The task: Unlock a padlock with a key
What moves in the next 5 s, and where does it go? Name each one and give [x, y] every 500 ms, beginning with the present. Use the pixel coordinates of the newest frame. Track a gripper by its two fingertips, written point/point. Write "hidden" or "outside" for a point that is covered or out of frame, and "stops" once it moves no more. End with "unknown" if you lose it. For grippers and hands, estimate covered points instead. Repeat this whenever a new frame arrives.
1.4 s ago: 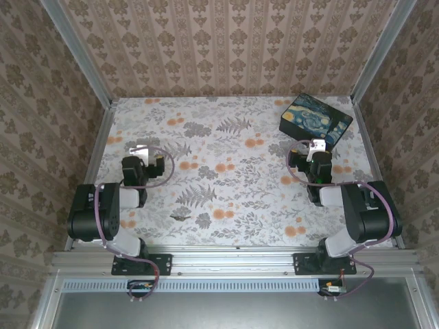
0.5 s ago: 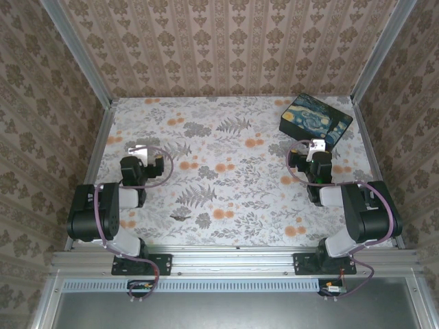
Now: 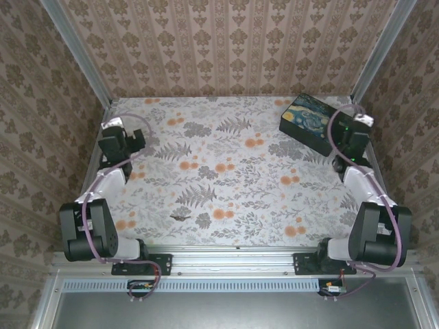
black box with Starry Night lid: [316, 123] [299, 127] [282, 131] [265, 135] [253, 136] [240, 136] [233, 136] stops
small keys on a ring: [180, 218] [180, 218] [180, 218] [180, 218] [180, 218] [180, 218] [181, 218] [181, 218] [182, 218] [186, 210] [189, 202]
robot's left gripper: [111, 139]/[135, 131] [146, 148]/[171, 144] [143, 144]/[169, 141] [141, 143]/[167, 141] [140, 146]/[166, 142] [148, 166]/[171, 159] [151, 191]/[173, 182] [161, 217]/[176, 207] [173, 220]/[181, 214] [178, 216]/[179, 216] [188, 201]/[188, 200]
robot's right gripper: [334, 123]/[356, 133] [337, 133]/[353, 144] [315, 135]/[325, 142] [258, 152]/[272, 157] [285, 129]/[301, 133] [249, 148]/[263, 149] [236, 147]/[251, 148] [248, 146]/[262, 148] [247, 150]/[261, 151] [247, 152]/[261, 153] [243, 155]/[256, 156]

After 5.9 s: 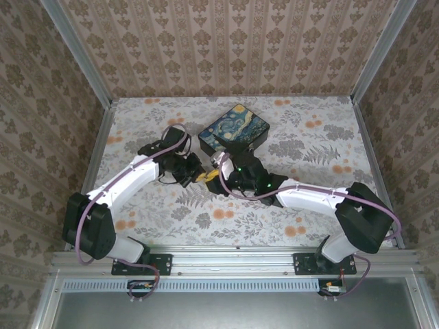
small keys on a ring: [205, 180] [206, 178] [207, 177] [214, 170] [215, 174] [216, 177] [216, 178] [217, 175] [219, 172] [219, 170] [218, 168]
robot's left gripper: [203, 175]/[203, 175] [204, 173]/[204, 173] [204, 172]/[205, 172] [195, 165]/[201, 161] [206, 161]/[210, 162] [207, 168]/[211, 170] [210, 173]/[213, 174] [214, 175]/[214, 175] [217, 170]/[217, 170] [216, 166]/[216, 166] [216, 164]/[216, 164]
robot's right gripper: [205, 181]/[208, 176] [205, 175]/[207, 173] [207, 173]/[207, 173] [215, 167]/[215, 167] [217, 173]/[217, 173] [218, 173]/[218, 173] [218, 173]/[218, 173] [218, 173]/[218, 173] [221, 171]/[223, 169] [220, 165]/[221, 164] [219, 165]/[220, 164]

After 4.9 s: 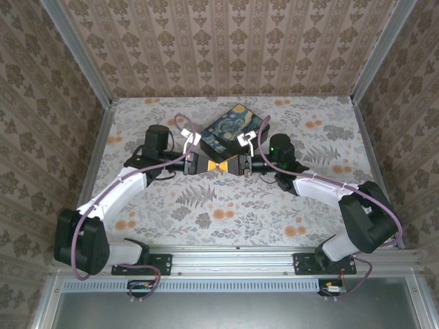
black box with Starry Night lid: [233, 136] [233, 136] [233, 136] [233, 136] [233, 135] [226, 129] [224, 127] [224, 127] [224, 126] [224, 125] [226, 134]
small keys on a ring: [218, 168] [217, 169] [248, 167] [280, 164] [300, 161] [298, 163] [296, 163] [295, 161] [293, 159] [292, 159] [292, 163]
robot's left gripper: [216, 164]/[216, 164] [215, 165]/[215, 165] [207, 159]/[212, 159] [231, 169]/[249, 165] [243, 159]/[258, 153] [210, 157]/[225, 152] [229, 152]/[247, 149] [226, 150]/[243, 146] [225, 146]/[236, 143] [228, 144]/[233, 143] [229, 155]/[235, 155]
robot's right gripper: [220, 165]/[221, 164] [219, 165]/[219, 165] [231, 167]/[231, 167] [288, 154]/[288, 154] [307, 157]/[307, 157] [301, 159]/[301, 159] [298, 159]/[298, 159] [298, 158]/[298, 158] [295, 159]/[295, 159] [295, 158]/[295, 158] [295, 163]/[295, 163]

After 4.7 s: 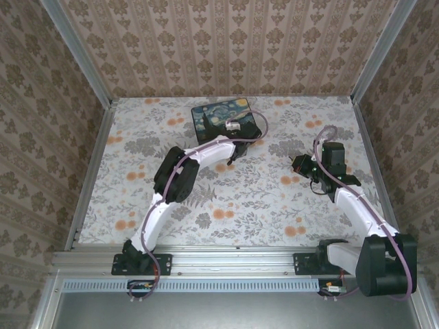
black box with Starry Night lid: [224, 125] [228, 140] [227, 155] [226, 166] [223, 170] [217, 170] [213, 167] stops
small keys on a ring: [292, 160] [293, 165] [288, 171] [279, 179] [274, 181] [270, 180] [266, 179] [265, 179] [263, 178] [255, 172] [239, 164]
small padlock: hidden hidden [228, 173] [230, 173] [228, 171] [226, 163] [224, 153] [222, 155] stops
robot's left gripper: [227, 146]/[232, 145] [227, 160]/[233, 161] [226, 172]/[233, 172] [229, 175]/[235, 172] [229, 177]/[236, 173] [222, 171]/[235, 162] [214, 146]/[230, 145] [215, 135]/[220, 157] [220, 145]/[220, 162] [220, 151]/[220, 161] [220, 151]/[220, 159]
robot's right gripper: [295, 160]/[295, 160] [296, 165]/[296, 165] [292, 172]/[292, 172] [279, 180]/[279, 180] [275, 179]/[275, 179] [270, 178]/[270, 178] [268, 174]/[268, 174] [267, 177]/[267, 177] [265, 176]/[265, 176] [260, 172]/[260, 172] [240, 161]/[240, 161]

